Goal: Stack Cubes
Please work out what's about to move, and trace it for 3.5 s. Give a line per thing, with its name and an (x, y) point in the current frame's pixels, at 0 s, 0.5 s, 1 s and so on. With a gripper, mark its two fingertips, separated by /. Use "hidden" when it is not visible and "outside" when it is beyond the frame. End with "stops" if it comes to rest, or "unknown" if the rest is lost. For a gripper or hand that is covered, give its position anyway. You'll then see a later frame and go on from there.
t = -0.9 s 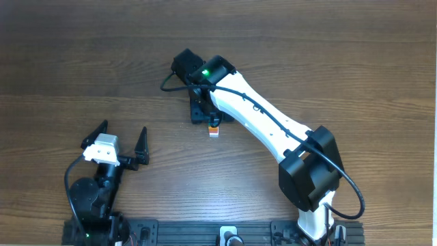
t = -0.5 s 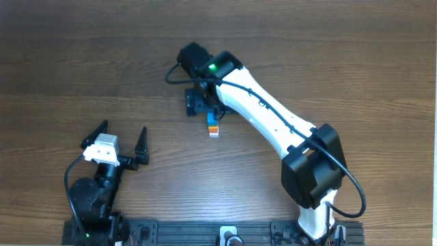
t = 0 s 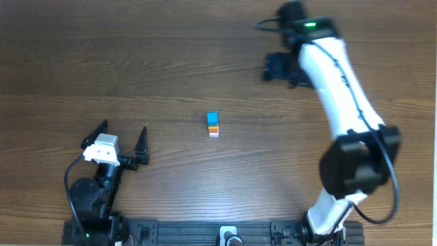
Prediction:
robot's right gripper: (279, 76)/(313, 82) (299, 92)/(337, 97) (297, 113)/(333, 115) (287, 128)/(322, 125) (295, 127)/(332, 125) (298, 126)/(336, 125) stops

